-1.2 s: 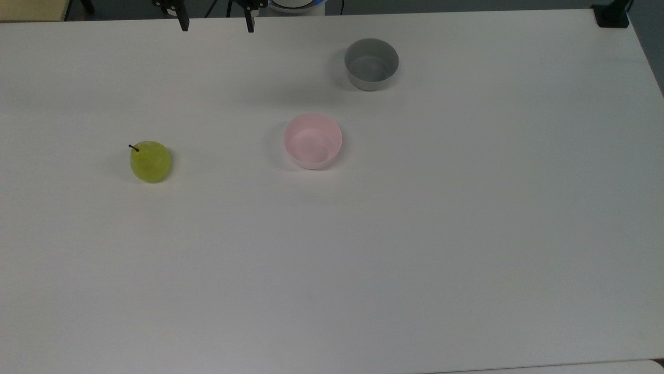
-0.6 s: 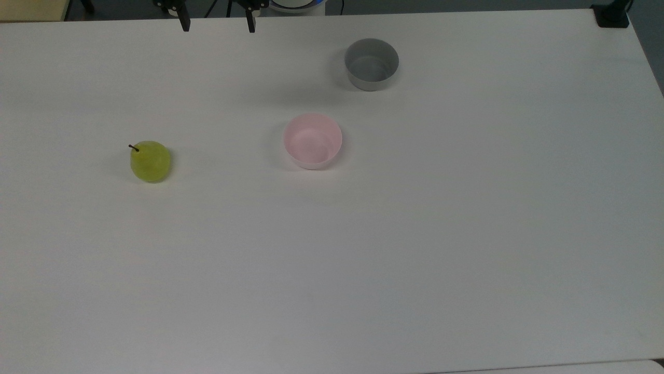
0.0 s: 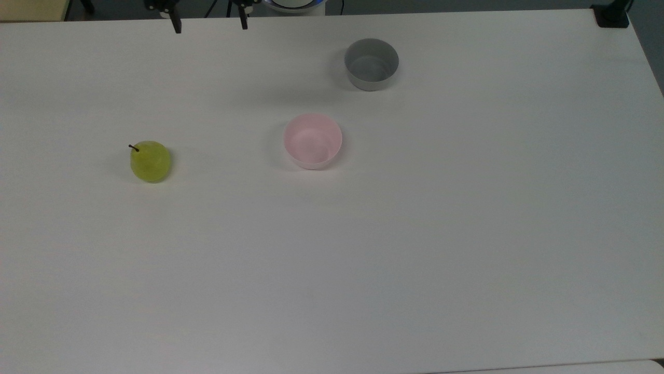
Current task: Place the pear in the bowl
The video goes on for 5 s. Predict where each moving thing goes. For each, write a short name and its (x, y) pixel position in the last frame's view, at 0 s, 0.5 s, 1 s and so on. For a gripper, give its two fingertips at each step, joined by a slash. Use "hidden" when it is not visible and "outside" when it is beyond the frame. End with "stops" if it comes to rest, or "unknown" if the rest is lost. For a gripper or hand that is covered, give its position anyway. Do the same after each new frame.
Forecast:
green pear: (151, 162) (151, 162) (151, 162) (151, 162) (152, 163) (150, 162) (161, 129) (185, 71) (256, 71) (298, 97) (313, 130)
black two-finger gripper: (178, 32)/(245, 28) (140, 51)/(205, 46) (116, 101)/(176, 100) (116, 142)/(171, 142) (127, 159)/(171, 159) (129, 162)/(166, 161) (139, 129)/(179, 128) (161, 73)/(204, 71) (233, 73)/(276, 70) (278, 101)/(318, 95) (296, 134)/(331, 127)

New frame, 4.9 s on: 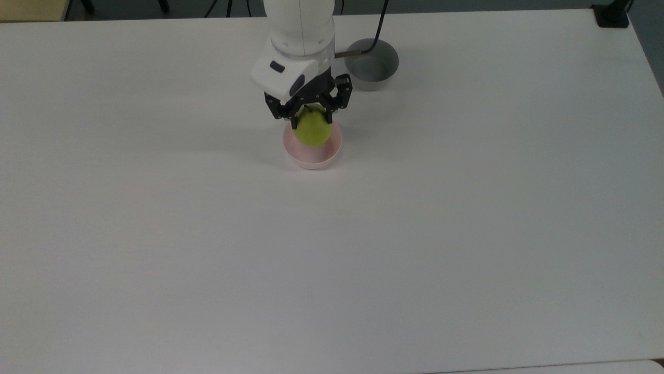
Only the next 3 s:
green pear: (312, 126) (315, 140) stops
black two-finger gripper: (295, 129)/(330, 123) (298, 143)/(332, 137) (295, 144)/(333, 138) (274, 123)/(327, 120) (238, 73)/(297, 73) (210, 48)/(272, 51) (198, 38)/(262, 42)

